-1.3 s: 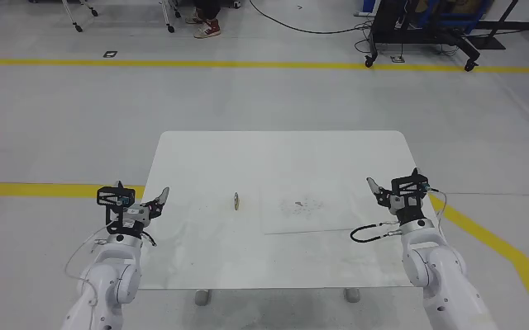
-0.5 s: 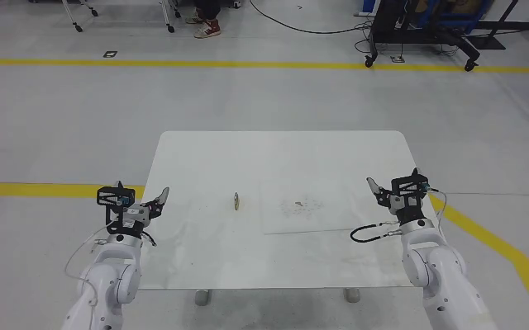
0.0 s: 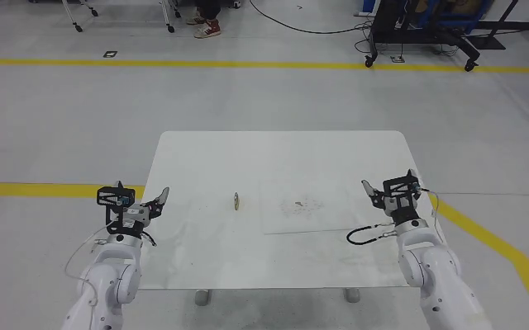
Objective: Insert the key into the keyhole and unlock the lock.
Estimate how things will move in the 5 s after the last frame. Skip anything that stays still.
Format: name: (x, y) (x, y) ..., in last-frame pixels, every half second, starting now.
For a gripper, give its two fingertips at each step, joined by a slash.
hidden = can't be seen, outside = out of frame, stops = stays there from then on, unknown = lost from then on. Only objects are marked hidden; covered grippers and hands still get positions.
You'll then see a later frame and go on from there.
small silver key: (298, 204) (298, 204) (298, 204) (298, 204) hidden hidden hidden hidden (296, 192) (289, 186) (286, 179)
robot's right gripper: (361, 182)/(412, 171) (343, 191)/(390, 177) (316, 207)/(350, 184) (300, 218)/(324, 187) (297, 221)/(310, 192) (301, 215)/(306, 197) (297, 213)/(300, 200) (297, 205)/(298, 205) (296, 193)/(296, 192) (286, 190)/(286, 190) (287, 177)/(287, 177)

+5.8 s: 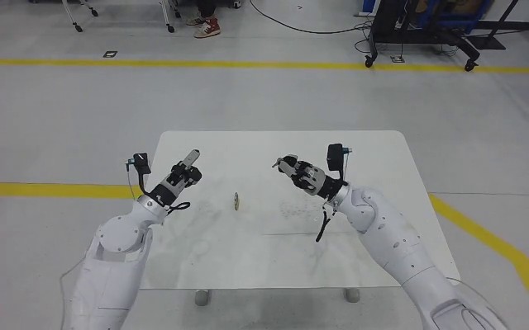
small silver key: (276, 164) (267, 168) (259, 172) (254, 175) (253, 177) (252, 178) (251, 178) (250, 179) (250, 180) (243, 173) (242, 173)
robot's left gripper: (197, 169)/(196, 150) (220, 169)/(199, 157) (242, 180)/(226, 176) (249, 181)/(247, 182) (250, 182)/(250, 183) (249, 181)/(249, 181) (247, 179)/(247, 181) (246, 179)/(245, 181) (250, 181)/(250, 182) (241, 174)/(241, 174) (235, 168)/(235, 168)
robot's right gripper: (279, 162)/(279, 162) (275, 160)/(275, 160) (263, 167)/(263, 167) (257, 173)/(257, 173) (254, 175)/(254, 175) (253, 178)/(253, 178) (253, 179)/(253, 179) (252, 180)/(252, 180) (252, 181)/(252, 181) (252, 181)/(251, 180) (258, 189)/(256, 179)

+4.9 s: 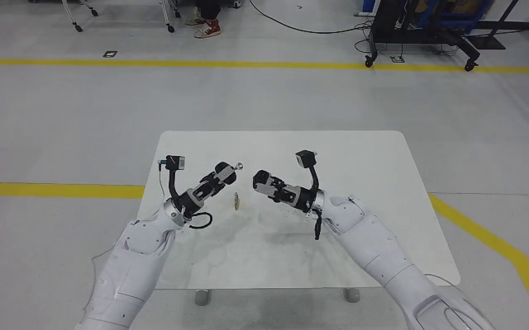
small silver key: (237, 167) (260, 194) (262, 196) (264, 199) (277, 189) (298, 172) (307, 165) (307, 165) (307, 165) (307, 165) (287, 162)
brass padlock: (236, 201) hidden hidden hidden hidden (236, 201) (236, 201) (238, 201) (239, 204) (238, 180) (232, 169)
robot's left gripper: (233, 167)/(233, 167) (256, 192)/(256, 192) (261, 199)/(261, 199) (263, 201)/(263, 201) (237, 182)/(255, 192) (223, 195)/(258, 208) (225, 192)/(257, 204) (239, 194)/(240, 195) (237, 198)/(238, 198) (239, 173)/(239, 173) (233, 168)/(233, 168)
robot's right gripper: (258, 187)/(255, 178) (272, 200)/(272, 189) (266, 202)/(265, 198) (264, 203)/(264, 203) (287, 181)/(287, 181) (309, 167)/(309, 167) (309, 167)/(309, 167) (309, 167)/(309, 167) (309, 167)/(309, 167) (309, 167)/(309, 167) (299, 168)/(299, 168)

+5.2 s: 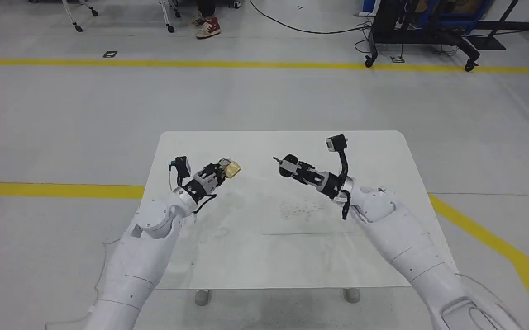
small silver key: (278, 160) (269, 154) (259, 168) (256, 171) (256, 171) (254, 171) (253, 170) (253, 169) (250, 171) (247, 172) hidden
brass padlock: (230, 167) (236, 160) (240, 160) (242, 161) (244, 162) (245, 163) (245, 163) (246, 165) (245, 168) (243, 169) (241, 165)
robot's left gripper: (231, 160)/(231, 159) (241, 155)/(241, 155) (243, 153)/(243, 153) (244, 153)/(244, 153) (246, 155)/(246, 155) (247, 155)/(247, 155) (247, 156)/(247, 156) (248, 156)/(247, 156) (249, 162)/(249, 162) (252, 163)/(252, 162) (250, 159)/(250, 159)
robot's right gripper: (280, 162)/(280, 162) (270, 153)/(270, 153) (258, 171)/(258, 171) (258, 173)/(258, 173) (256, 172)/(256, 172) (257, 171)/(257, 171) (254, 170)/(254, 170) (250, 163)/(258, 170) (264, 148)/(268, 157) (243, 158)/(244, 160) (248, 158)/(248, 159)

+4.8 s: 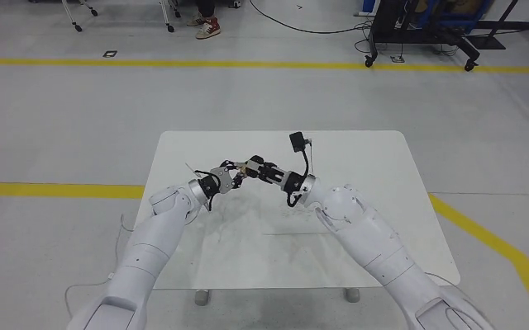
small silver key: hidden (244, 160) (251, 169) (252, 171) (254, 168) (257, 166) (256, 169) (253, 173) (252, 171) (252, 171) hidden
brass padlock: (243, 169) (238, 158) (246, 165) stops
robot's left gripper: (252, 162)/(252, 161) (243, 151)/(243, 151) (251, 157)/(251, 157) (251, 158)/(251, 157) (253, 159)/(253, 158) (253, 157)/(253, 157) stops
robot's right gripper: (247, 163)/(247, 163) (254, 162)/(255, 168) (254, 164)/(250, 184) (251, 172)/(250, 176) (252, 171)/(252, 171) (262, 158)/(262, 158) (271, 149)/(269, 151) (291, 136)/(261, 168) (250, 179)/(279, 154) (247, 189)/(260, 167) (252, 174)/(254, 171)

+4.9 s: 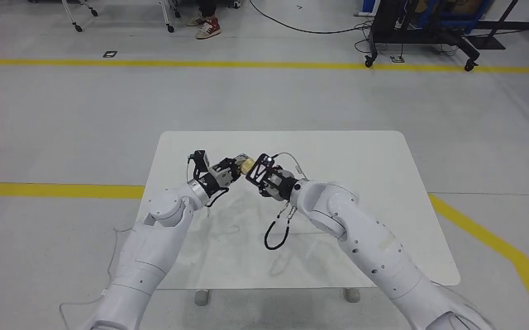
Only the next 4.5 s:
small silver key: hidden (257, 167) (259, 164) (261, 161) (260, 163) hidden hidden hidden hidden (306, 210)
brass padlock: (246, 164) (247, 162) (248, 159) (250, 156) (251, 157) (253, 157) (255, 157) (269, 172) (284, 188) (298, 203)
robot's left gripper: (248, 156)/(248, 156) (249, 156)/(249, 155) (248, 155)/(248, 155) (248, 155)/(248, 154) (248, 155)/(248, 154) (250, 156)/(250, 156) (252, 159)/(251, 154) (249, 171)/(239, 144) (250, 172)/(240, 145) (251, 172)/(243, 147)
robot's right gripper: (251, 177)/(256, 170) (256, 169)/(257, 169) (261, 160)/(262, 160) (262, 162)/(263, 162) (257, 166)/(266, 162) (252, 161)/(264, 155) (259, 154)/(260, 154) (293, 168)/(294, 168) (292, 196)/(297, 196) (297, 174)/(327, 170)

